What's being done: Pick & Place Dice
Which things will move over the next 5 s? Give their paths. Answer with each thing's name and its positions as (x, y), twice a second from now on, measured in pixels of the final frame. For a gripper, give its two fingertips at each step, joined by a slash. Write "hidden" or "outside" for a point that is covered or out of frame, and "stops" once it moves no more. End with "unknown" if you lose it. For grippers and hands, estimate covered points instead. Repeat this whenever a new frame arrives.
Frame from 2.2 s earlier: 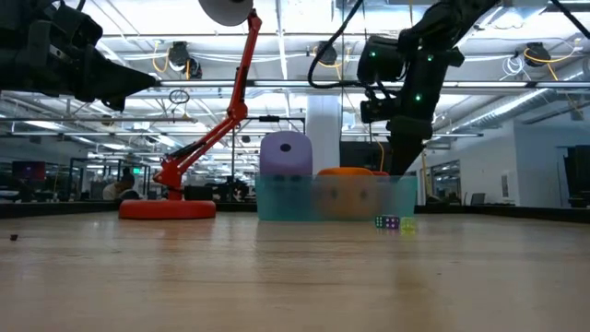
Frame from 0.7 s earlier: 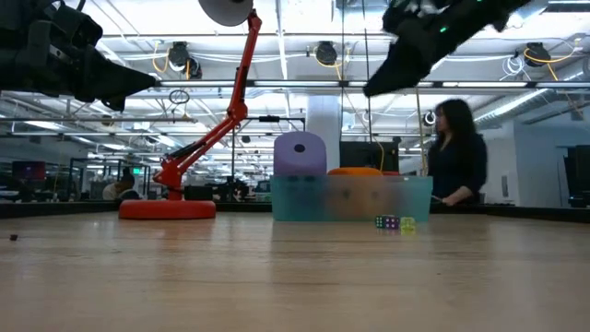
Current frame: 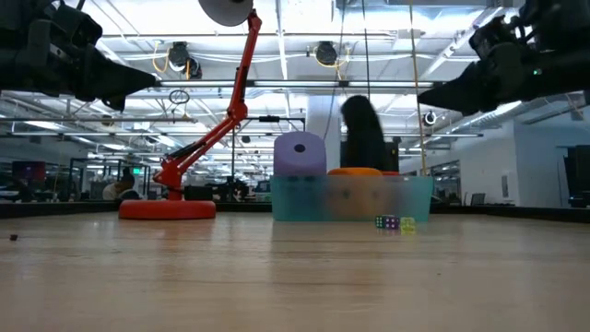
small yellow-green die: (407, 225) (407, 225) (407, 225) (407, 225) hidden hidden hidden hidden hidden hidden (427, 16)
robot's right gripper: (416, 100)/(416, 101) (438, 82)/(438, 82) (432, 95)/(432, 95) (393, 99)/(393, 99) (400, 175)/(402, 171) (401, 229)/(404, 220) (393, 244)/(397, 235) (399, 250)/(400, 247) (379, 146)/(378, 146) (402, 2)/(400, 6) (423, 9)/(420, 13)

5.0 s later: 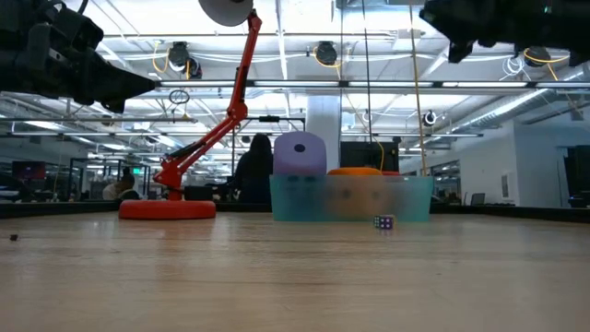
small yellow-green die: (427, 16) (428, 53) (429, 69) hidden hidden hidden hidden hidden hidden hidden hidden
robot's left gripper: (155, 86)/(153, 84) (155, 86)/(153, 85) (159, 101)/(158, 100) (157, 98)/(156, 97) stops
robot's right gripper: (423, 9)/(420, 13) (426, 45)/(424, 48) (427, 70)/(425, 73) (426, 73)/(425, 76) (392, 105)/(392, 107) (385, 159)/(387, 159) (392, 183)/(394, 182) (386, 187)/(391, 184) (391, 183)/(391, 174) (386, 175)/(384, 170) (376, 175)/(377, 165)

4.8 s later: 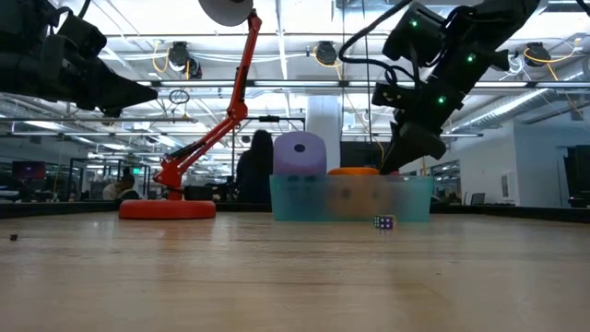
small yellow-green die: hidden hidden hidden hidden hidden hidden hidden hidden (399, 153) (415, 219) (402, 224)
robot's left gripper: (158, 96)/(156, 94) (158, 96)/(156, 94) (158, 96)/(156, 95) (166, 88)/(166, 87) (256, 79)/(256, 78) (349, 64)/(349, 63) (405, 89)/(405, 88) (404, 93)/(405, 93) (396, 108)/(396, 108) (364, 84)/(364, 84) (233, 39)/(233, 39)
robot's right gripper: (380, 174)/(380, 172) (378, 179)/(379, 166) (377, 145)/(377, 143) (396, 132)/(393, 122) (401, 141)/(400, 126) (394, 134)/(395, 120) (391, 128)/(394, 114) (389, 117)/(391, 103) (386, 114)/(387, 101) (388, 124)/(393, 113) (386, 97)/(385, 98)

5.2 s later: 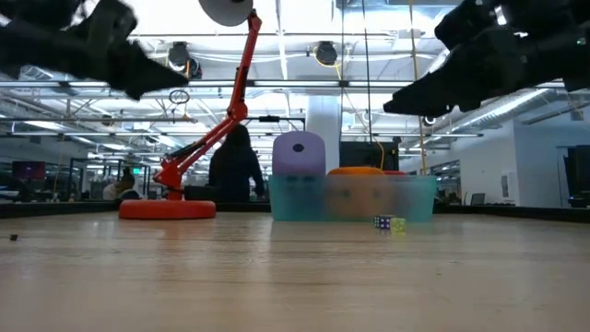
small yellow-green die: (397, 225) (397, 225) (397, 225) (397, 225) (397, 224) (394, 186) (396, 43) (421, 43) (446, 44) (466, 44) hidden
robot's left gripper: (193, 74)/(193, 74) (165, 83)/(165, 83) stops
robot's right gripper: (388, 104)/(382, 111) (418, 162)/(398, 167) (400, 223)/(387, 215) (388, 234)/(376, 222) (387, 241)/(381, 233) (377, 214)/(375, 213) (394, 29)/(391, 33) outside (479, 23)/(474, 26) (459, 37)/(457, 40) (406, 62)/(407, 63)

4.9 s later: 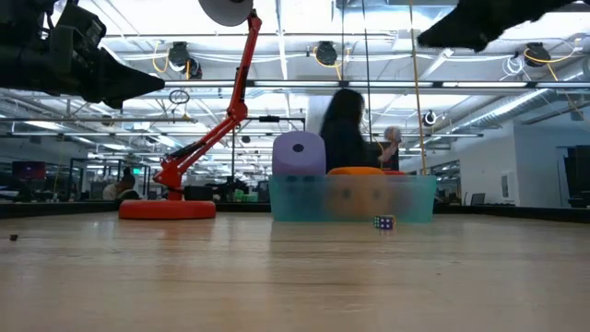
small yellow-green die: hidden hidden hidden hidden hidden (379, 148) (374, 139) (368, 130) (365, 136) (363, 160) (357, 165)
robot's left gripper: (165, 83)/(164, 83) (165, 84)/(164, 83) (165, 87)/(165, 86) (165, 87)/(165, 87) (165, 87)/(165, 87) (169, 88)/(169, 88) (245, 79)/(245, 79) (345, 70)/(345, 70) (376, 102)/(376, 102) (368, 126)/(368, 126) (350, 101)/(350, 101)
robot's right gripper: (419, 44)/(420, 46) (390, 163)/(390, 161) (392, 173)/(392, 158) (385, 164)/(386, 158) (385, 167)/(386, 155) (378, 164)/(379, 153) (369, 161)/(371, 147) (360, 144)/(362, 129) (359, 142)/(359, 128) (354, 129)/(355, 117) (359, 138)/(366, 125)

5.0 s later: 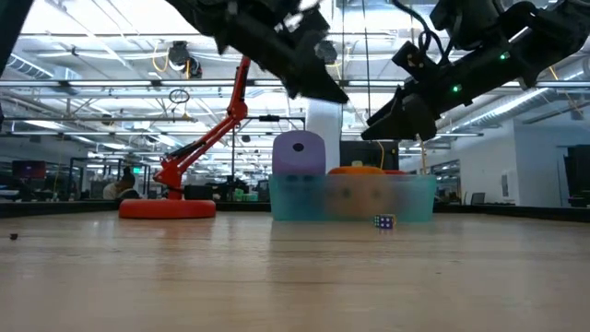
robot's left gripper: (350, 101)/(350, 101) (265, 77)/(265, 77) (213, 86)/(213, 86) (210, 86)/(210, 86) (209, 88)/(209, 88) (194, 65)/(194, 64) stops
robot's right gripper: (359, 138)/(366, 125) (358, 135)/(370, 125) (349, 155)/(363, 147) (358, 157)/(375, 142) (351, 109)/(353, 108) (406, 169)/(385, 160) (390, 209)/(380, 199) (379, 205)/(372, 198) (382, 198)/(374, 195) (382, 218)/(372, 212) (385, 240)/(377, 234)

